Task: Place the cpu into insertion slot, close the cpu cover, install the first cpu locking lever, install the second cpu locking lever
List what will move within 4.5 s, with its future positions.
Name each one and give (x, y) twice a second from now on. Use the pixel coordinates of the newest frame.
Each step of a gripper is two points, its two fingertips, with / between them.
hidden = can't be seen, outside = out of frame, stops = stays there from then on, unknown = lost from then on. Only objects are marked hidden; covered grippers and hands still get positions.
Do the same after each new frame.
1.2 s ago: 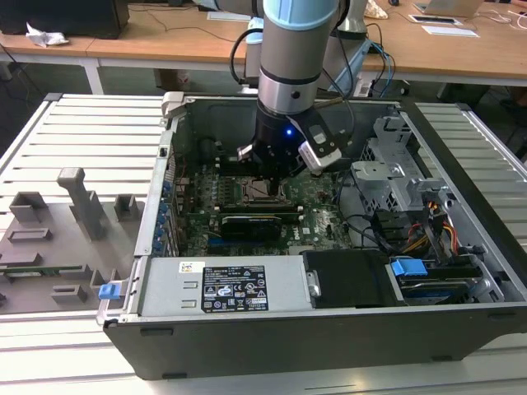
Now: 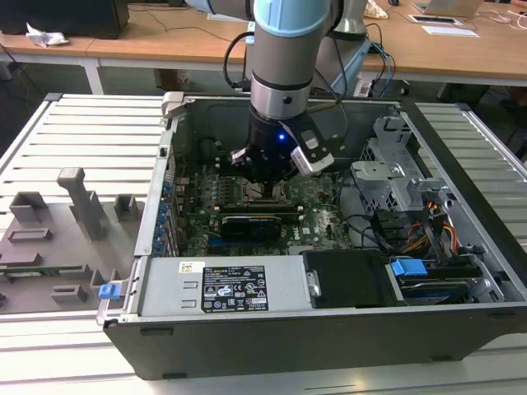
gripper: (267, 197)/(267, 197) (257, 200)/(257, 200) (255, 201)/(254, 201) (251, 202)/(251, 202) (250, 203)/(249, 203) (246, 203)/(246, 203) (245, 204)/(245, 204) (244, 205)/(244, 205) stops

